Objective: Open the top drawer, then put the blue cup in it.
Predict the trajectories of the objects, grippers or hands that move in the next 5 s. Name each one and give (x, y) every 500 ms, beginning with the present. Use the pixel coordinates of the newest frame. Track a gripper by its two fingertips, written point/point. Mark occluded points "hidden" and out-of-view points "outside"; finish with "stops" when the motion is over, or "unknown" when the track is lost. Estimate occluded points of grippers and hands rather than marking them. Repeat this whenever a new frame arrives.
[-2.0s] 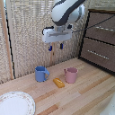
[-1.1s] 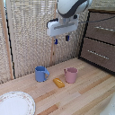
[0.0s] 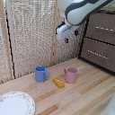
gripper: (76, 35)/(68, 42) (79, 36)/(72, 43) (82, 35)/(76, 44) (84, 32)/(79, 42) (89, 29)/(84, 39) (99, 26)/(94, 37) (111, 22)/(105, 32) (111, 24)/(106, 34) (109, 28)/(105, 37) (107, 28)/(106, 31) (103, 30)/(102, 32)

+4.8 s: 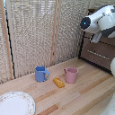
brown fabric drawer: (102, 27) (100, 29) (99, 30) (97, 31) (96, 32) stops
gripper: (105, 29)/(104, 31) (99, 31)/(98, 33) (94, 34)/(93, 36) (92, 31)/(89, 39) (88, 32)/(83, 42) (84, 35)/(77, 45) (78, 39)/(72, 48) (72, 45)/(66, 53) (68, 49)/(62, 56) (65, 52)/(58, 57) (63, 54)/(55, 58)

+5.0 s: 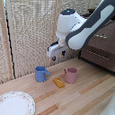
blue cup: (41, 74) (41, 74) (41, 74) (41, 74) (41, 74) (41, 74) (41, 74) (41, 74) (42, 73) (42, 72) (43, 67)
gripper: (63, 54)/(55, 58) (61, 55)/(52, 58) (58, 55)/(49, 57) (58, 52)/(48, 54) (54, 53)/(45, 56) (53, 57)/(44, 60) (51, 62)/(42, 64) (51, 68)/(42, 71) (50, 70)/(41, 72) (48, 71)/(44, 72) (46, 68)/(45, 68)

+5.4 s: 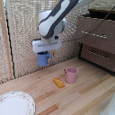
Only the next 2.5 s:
blue cup: (44, 58) (47, 45) (50, 31) (57, 20) (69, 12) (81, 4)
gripper: (48, 58)/(47, 58) (51, 43)/(51, 43) (55, 31)/(55, 31) (61, 18)/(61, 18) (74, 3)/(73, 3) outside

